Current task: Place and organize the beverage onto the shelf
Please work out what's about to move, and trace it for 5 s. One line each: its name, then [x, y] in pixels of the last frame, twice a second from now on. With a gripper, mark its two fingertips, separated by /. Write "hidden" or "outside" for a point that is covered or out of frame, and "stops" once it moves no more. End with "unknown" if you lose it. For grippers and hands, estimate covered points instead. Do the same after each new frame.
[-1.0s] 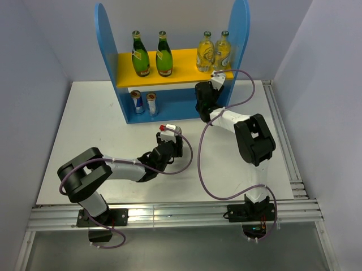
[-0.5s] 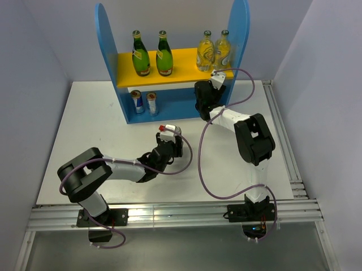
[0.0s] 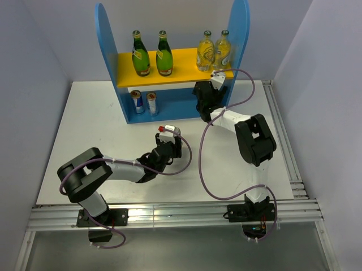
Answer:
black and yellow can: [175, 140] [175, 136] [174, 130] [185, 101] [193, 98] stops
robot's left gripper: [170, 140]/[182, 143] [170, 139]/[181, 142] [169, 131]/[180, 133] [181, 101]/[192, 102] [189, 100]/[199, 101] [188, 100]/[198, 101] [183, 102]/[199, 103] [175, 104]/[192, 105] [163, 123]/[184, 125] [116, 133]/[139, 129] [111, 136]/[134, 132]
robot's right gripper: [202, 86]/[218, 92] [200, 90]/[216, 96] [198, 106]/[216, 112] [200, 144]/[218, 148] [210, 151]/[227, 155] [211, 153]/[227, 157] [211, 154]/[227, 158] [208, 158]/[225, 161] [210, 145]/[229, 147] [216, 136]/[237, 138] [217, 137]/[238, 137]

